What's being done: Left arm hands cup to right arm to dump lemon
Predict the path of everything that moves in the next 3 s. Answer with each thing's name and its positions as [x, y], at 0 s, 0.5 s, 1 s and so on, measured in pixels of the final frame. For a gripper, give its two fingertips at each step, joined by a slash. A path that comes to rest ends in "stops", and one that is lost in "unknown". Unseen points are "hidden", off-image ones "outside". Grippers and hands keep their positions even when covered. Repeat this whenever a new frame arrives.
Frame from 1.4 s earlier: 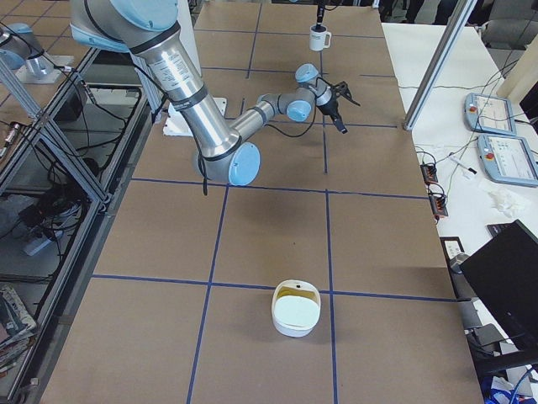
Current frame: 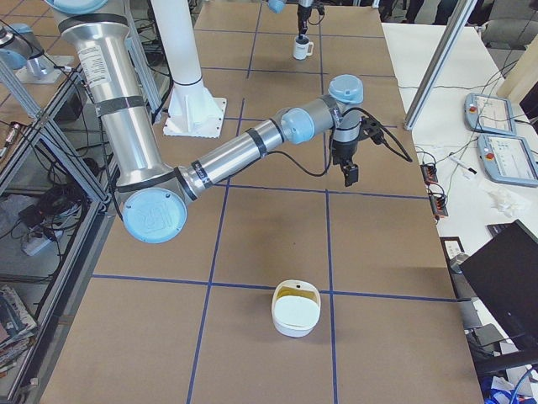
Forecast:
robot's left gripper: [301, 42]/[301, 43] [302, 36]/[303, 42] [309, 11]/[307, 20] outside/[298, 1] outside stops
robot's right gripper: [337, 165]/[348, 185] [334, 170]/[345, 190] [319, 201]/[331, 225] [291, 234]/[298, 262] [280, 243]/[283, 272] stops

